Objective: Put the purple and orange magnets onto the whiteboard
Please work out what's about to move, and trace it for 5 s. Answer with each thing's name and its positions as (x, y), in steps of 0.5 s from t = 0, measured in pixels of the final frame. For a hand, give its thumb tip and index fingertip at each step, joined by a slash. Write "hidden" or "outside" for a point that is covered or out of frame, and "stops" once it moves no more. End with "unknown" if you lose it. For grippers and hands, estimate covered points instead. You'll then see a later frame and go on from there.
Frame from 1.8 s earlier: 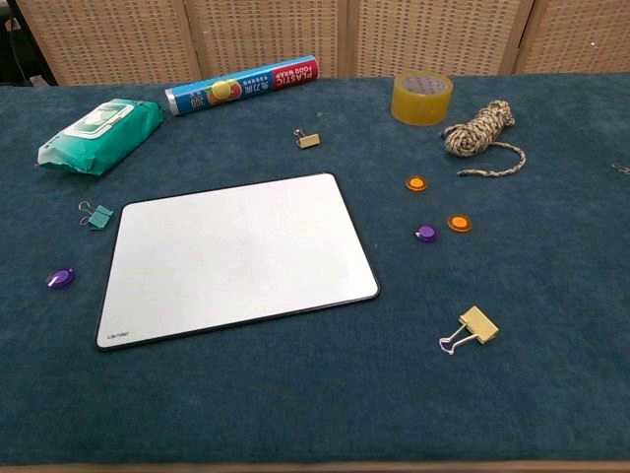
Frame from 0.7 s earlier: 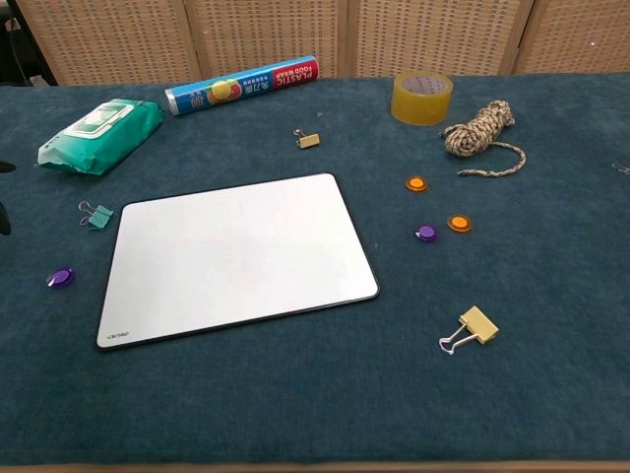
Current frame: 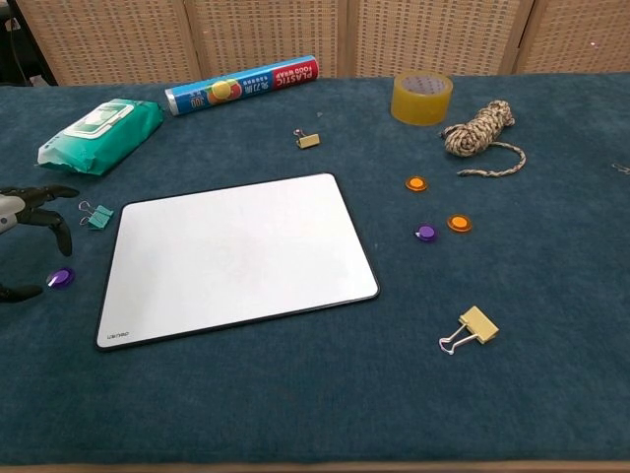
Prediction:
purple round magnet: (61, 279) (61, 279) (61, 279) (68, 269) (108, 263) (151, 263) (163, 263) stops
left robot hand: (40, 290)/(68, 253) (50, 292)/(72, 263) (53, 291)/(75, 266) (61, 282)/(81, 257) (101, 277)/(121, 252) (142, 274)/(167, 241) (118, 252)/(157, 174) outside outside outside outside
right robot hand: outside outside outside outside outside outside outside outside (549, 228)/(494, 157) (518, 231)/(469, 170) (486, 234)/(448, 187)

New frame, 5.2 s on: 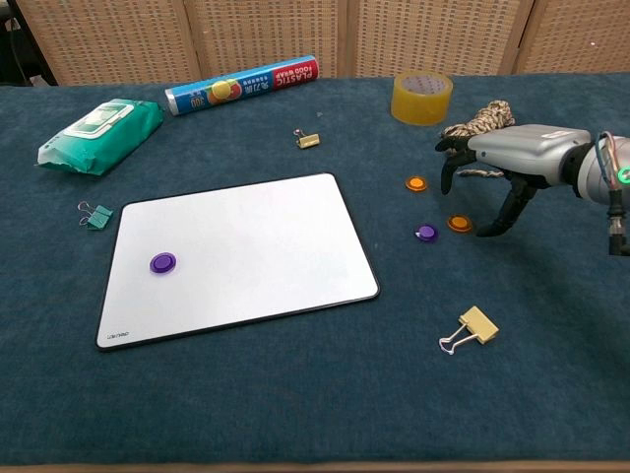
orange round magnet: (460, 224) (460, 224) (460, 224) (460, 224) (460, 224) (456, 216) (423, 217) (366, 250) (339, 268) (335, 276) (335, 276)
right robot hand: (478, 234)/(445, 192) (473, 229)/(449, 200) (471, 232)/(451, 207) (470, 234)/(451, 210) (470, 234)/(455, 213) (465, 225)/(452, 206) (434, 226)/(421, 206) (376, 261)/(363, 238) (349, 277)/(331, 251) (359, 273)/(322, 229) (429, 241)/(400, 213)

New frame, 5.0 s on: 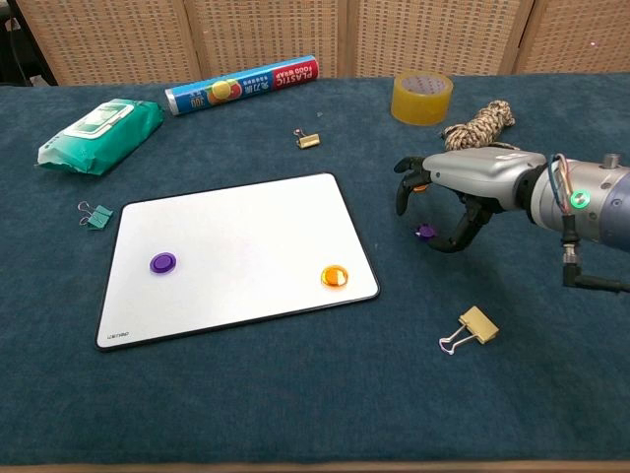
purple round magnet: (426, 234) (426, 234) (426, 234) (426, 234) (427, 234) (405, 224) (331, 222) (255, 237) (236, 252) stops
right robot hand: (429, 241)/(400, 213) (437, 246)/(411, 219) (435, 246)/(413, 223) (435, 245)/(417, 224) (435, 242)/(422, 224) (414, 232)/(402, 214) (342, 231)/(330, 211) (267, 245)/(254, 227) (248, 258)/(235, 241) (249, 247)/(225, 219) (384, 159)/(365, 134)

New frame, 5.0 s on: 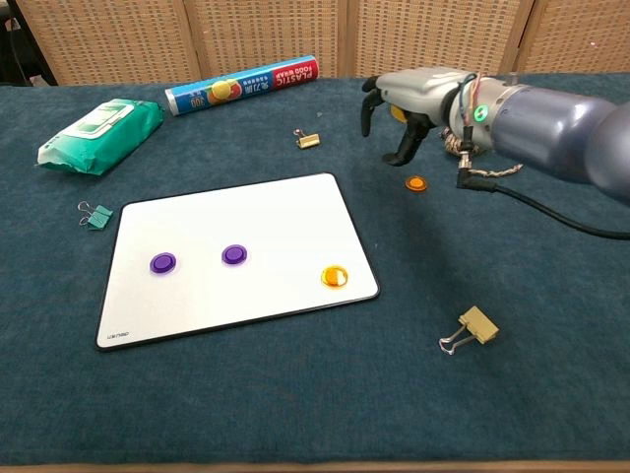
orange round magnet: (416, 183) (416, 183) (416, 183) (416, 183) (418, 184) (416, 187) (402, 187) (351, 217) (289, 253) (264, 274) (258, 286)
right robot hand: (384, 159)/(365, 134) (408, 178)/(389, 156) (421, 189)/(403, 169) (423, 193)/(409, 175) (423, 194)/(413, 177) (421, 195)/(412, 178) (410, 195)/(399, 178) (360, 227)/(345, 208) (300, 264)/(283, 244) (274, 285)/(258, 264) (269, 296)/(252, 275)

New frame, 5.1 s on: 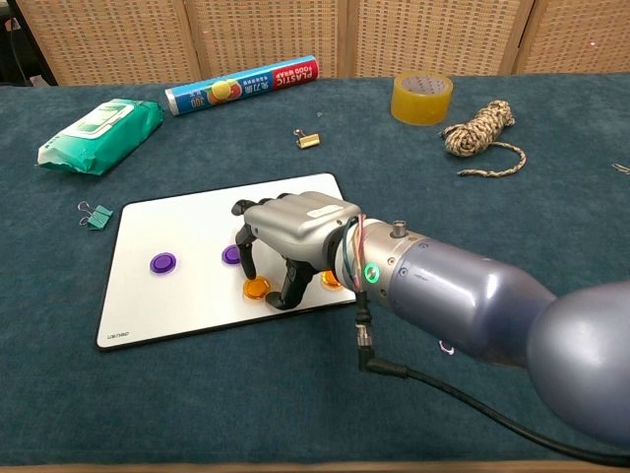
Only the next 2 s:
right robot hand: (268, 298)/(251, 277) (264, 294)/(249, 274) (265, 291)/(246, 269) (258, 279)/(232, 247) (389, 177)/(348, 121)

